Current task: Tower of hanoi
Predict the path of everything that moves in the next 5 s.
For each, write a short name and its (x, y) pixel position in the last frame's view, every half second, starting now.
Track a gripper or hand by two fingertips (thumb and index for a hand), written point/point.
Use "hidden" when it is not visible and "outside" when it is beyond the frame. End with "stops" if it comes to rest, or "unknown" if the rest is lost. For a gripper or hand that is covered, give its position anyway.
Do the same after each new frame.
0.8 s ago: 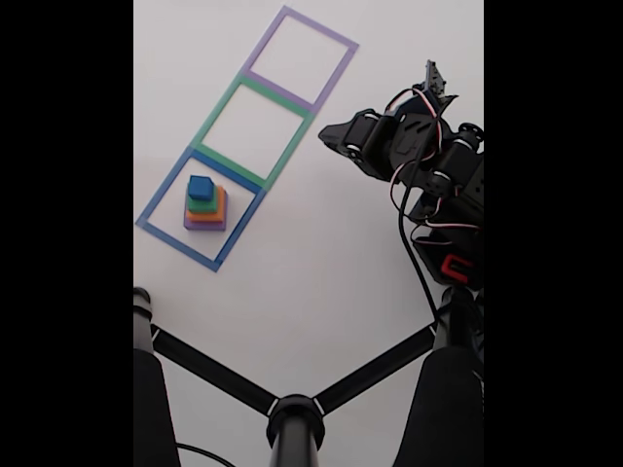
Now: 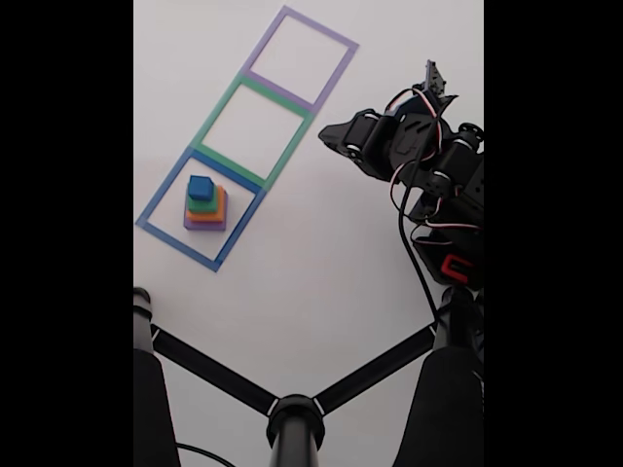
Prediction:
small blue cube: (201, 188) (201, 188) (217, 109) (233, 30) (302, 28) stops
green square block: (202, 198) (202, 198) (217, 122) (231, 46) (300, 41) stops
orange square block: (205, 204) (205, 204) (218, 130) (230, 56) (299, 51) stops
large purple square block: (205, 210) (205, 210) (217, 138) (229, 66) (296, 60) stops
human hand: outside (267, 182)/(149, 161) (259, 128)/(173, 107) (252, 75)/(198, 53) (319, 63)/(273, 53) (321, 65)/(267, 34) (318, 56)/(274, 28) (312, 50)/(279, 28) (307, 44)/(283, 27) outside outside

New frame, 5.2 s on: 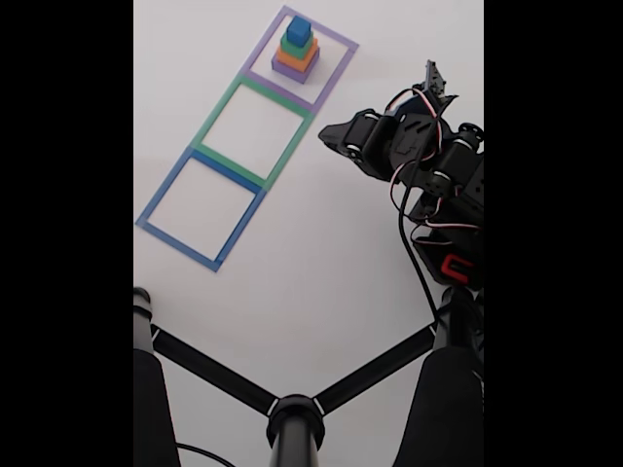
black robot gripper: (319, 136)/(322, 132) (319, 136)/(322, 132) (319, 136)/(322, 132) (319, 136)/(322, 132) (319, 136)/(322, 132) (318, 139)/(321, 135) (317, 140)/(319, 136) (315, 115)/(317, 111) (314, 58)/(316, 53) (351, 31)/(358, 25) (351, 46)/(377, 28)

